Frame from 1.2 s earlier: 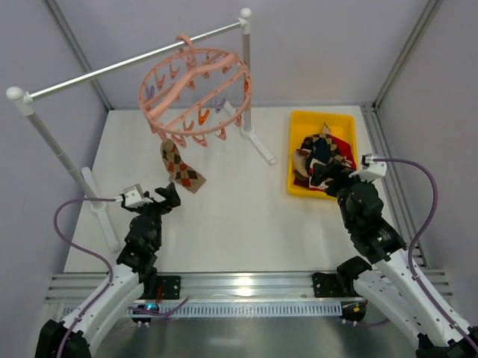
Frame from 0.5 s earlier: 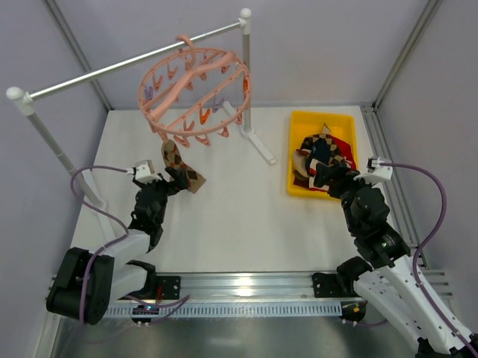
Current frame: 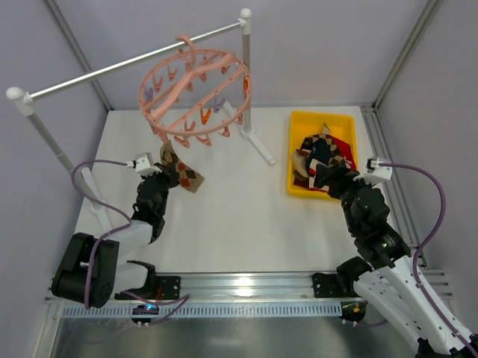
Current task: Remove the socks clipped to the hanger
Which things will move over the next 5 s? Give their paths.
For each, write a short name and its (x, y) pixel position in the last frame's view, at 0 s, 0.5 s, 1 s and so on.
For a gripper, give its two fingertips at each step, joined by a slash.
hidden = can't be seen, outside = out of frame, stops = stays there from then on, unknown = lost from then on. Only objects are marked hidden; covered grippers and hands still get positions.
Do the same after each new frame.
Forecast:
brown argyle sock: (179, 169) (173, 175) (178, 190) (189, 192) (196, 197) (197, 200) (197, 206) (200, 213) (222, 214) (286, 198) (333, 165)
robot's left gripper: (173, 162)/(173, 162) (177, 170)/(177, 170) (181, 188)/(181, 188) (194, 194)/(195, 194) (199, 196)/(199, 196) (202, 198)/(202, 198) (201, 198)/(201, 198) (193, 198)/(193, 198) (218, 210)/(218, 210) (299, 194)/(300, 194) (347, 141)/(347, 141)
robot's right gripper: (318, 165)/(344, 172) (288, 169)/(313, 172) (206, 162)/(234, 151) (166, 160)/(193, 143) (166, 157)/(194, 142) (182, 147)/(184, 145) (175, 162)/(198, 149) (195, 168)/(222, 156) (274, 159)/(301, 160) (334, 164)/(359, 176) (358, 172)/(381, 188)

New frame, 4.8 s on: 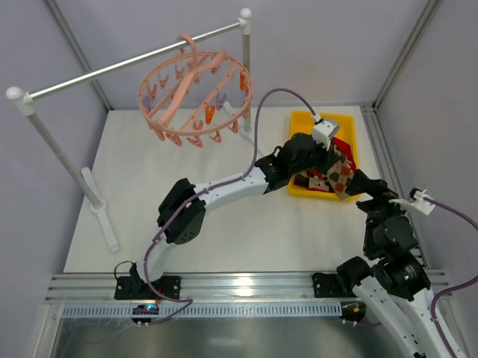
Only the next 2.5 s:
brown argyle sock: (339, 172) (325, 155) (323, 152) (320, 149) stops
robot's left gripper: (339, 159)/(339, 159) (322, 157)/(343, 168) (309, 154)/(332, 167) (289, 186)/(308, 204) (218, 192)/(242, 201) (171, 189)/(200, 187)
robot's right gripper: (358, 170)/(381, 185) (358, 174)/(382, 189) (350, 172)/(375, 186) (330, 167)/(356, 179) (323, 166)/(349, 176) (317, 165)/(343, 175)

